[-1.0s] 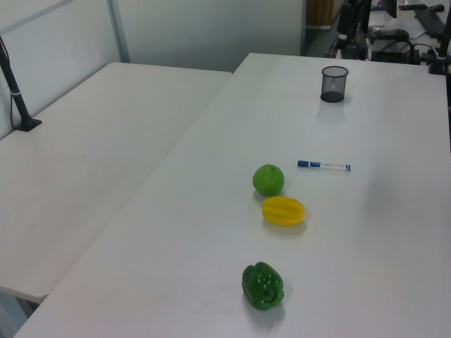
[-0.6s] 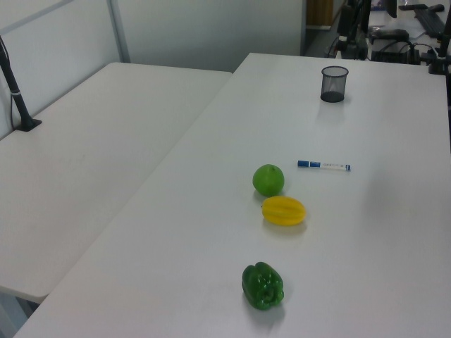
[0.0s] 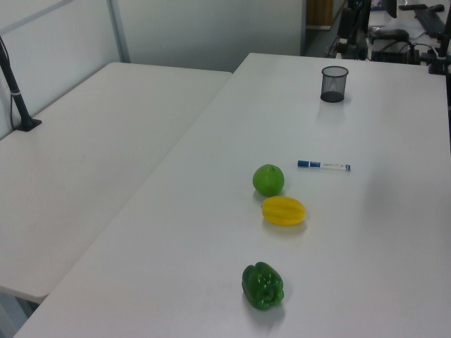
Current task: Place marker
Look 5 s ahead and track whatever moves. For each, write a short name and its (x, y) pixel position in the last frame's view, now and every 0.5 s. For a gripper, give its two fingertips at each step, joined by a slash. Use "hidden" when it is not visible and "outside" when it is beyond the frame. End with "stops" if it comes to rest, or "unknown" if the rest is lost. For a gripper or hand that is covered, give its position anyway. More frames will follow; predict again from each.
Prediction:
blue and white marker: (323, 165) (323, 165) (323, 165) (323, 165) (323, 165) (324, 165) (324, 163) (327, 148) (338, 106) (350, 67) (357, 43)
gripper: (350, 41)/(341, 52) (348, 54)/(348, 65) (338, 85)/(338, 98) (322, 115)/(317, 130) (317, 142)/(311, 160) (315, 153)/(310, 168) (314, 162)/(313, 165) (314, 148)/(313, 151) (326, 106)/(325, 108) (340, 63)/(338, 65) (347, 35)/(346, 36)

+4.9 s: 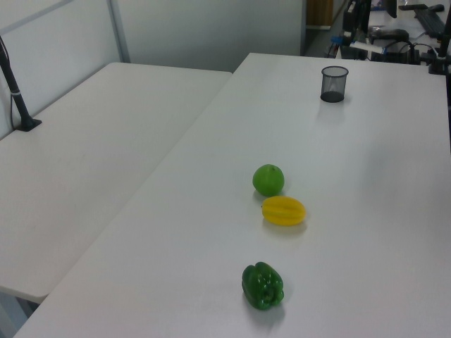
blue and white marker: (359, 46) (353, 35) (346, 29) (340, 36) (333, 52) (329, 65) (332, 77) stops
gripper: (347, 43)/(345, 44) (345, 24)/(342, 25) (340, 20)/(337, 21) (336, 26)/(333, 27) (330, 43)/(327, 45) (325, 58)/(321, 60) (329, 58)/(317, 64) (332, 47)/(315, 53) (350, 28)/(336, 28) (372, 6)/(356, 2) (364, 20)/(347, 26)

